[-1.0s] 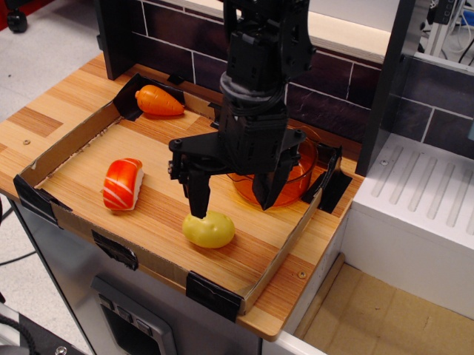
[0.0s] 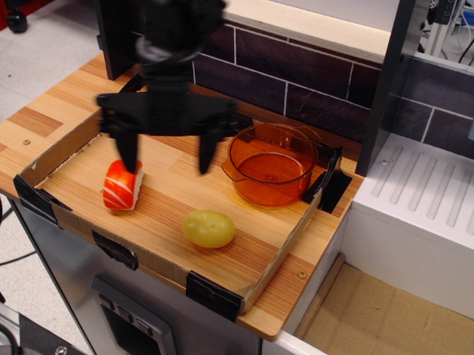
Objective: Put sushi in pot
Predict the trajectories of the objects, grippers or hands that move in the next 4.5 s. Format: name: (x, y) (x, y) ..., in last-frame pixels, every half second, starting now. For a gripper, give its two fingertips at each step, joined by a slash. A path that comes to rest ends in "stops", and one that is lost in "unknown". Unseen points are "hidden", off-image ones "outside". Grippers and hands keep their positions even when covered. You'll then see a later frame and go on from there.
salmon sushi: (123, 184) (121, 184) (110, 183) (113, 182) (124, 177) (197, 149) (284, 141) (284, 153) (268, 159) (265, 160)
black gripper: (131, 172)/(204, 172) (87, 177)/(149, 185) (75, 189)/(133, 197) (92, 179)/(137, 186) (104, 175)/(146, 179) (173, 152)/(217, 152) (257, 144)/(301, 143) (260, 156)/(304, 152) (249, 154)/(300, 155) (247, 123)/(306, 121)

